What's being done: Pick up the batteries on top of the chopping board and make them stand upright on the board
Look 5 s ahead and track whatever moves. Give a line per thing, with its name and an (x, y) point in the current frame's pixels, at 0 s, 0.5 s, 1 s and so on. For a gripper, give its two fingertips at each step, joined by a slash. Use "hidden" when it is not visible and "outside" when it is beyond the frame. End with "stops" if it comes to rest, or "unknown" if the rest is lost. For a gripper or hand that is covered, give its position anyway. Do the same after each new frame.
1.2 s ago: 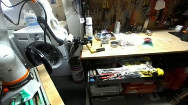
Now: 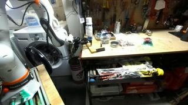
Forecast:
gripper: (92, 41)/(92, 40) (91, 42)/(92, 41) (91, 44)/(91, 41) (90, 44)/(91, 41) (92, 42)/(93, 38) (92, 38)/(93, 34) (93, 33)/(95, 31) (94, 29)/(95, 27) (93, 28)/(95, 25) (90, 30)/(92, 27) (83, 31)/(85, 29)

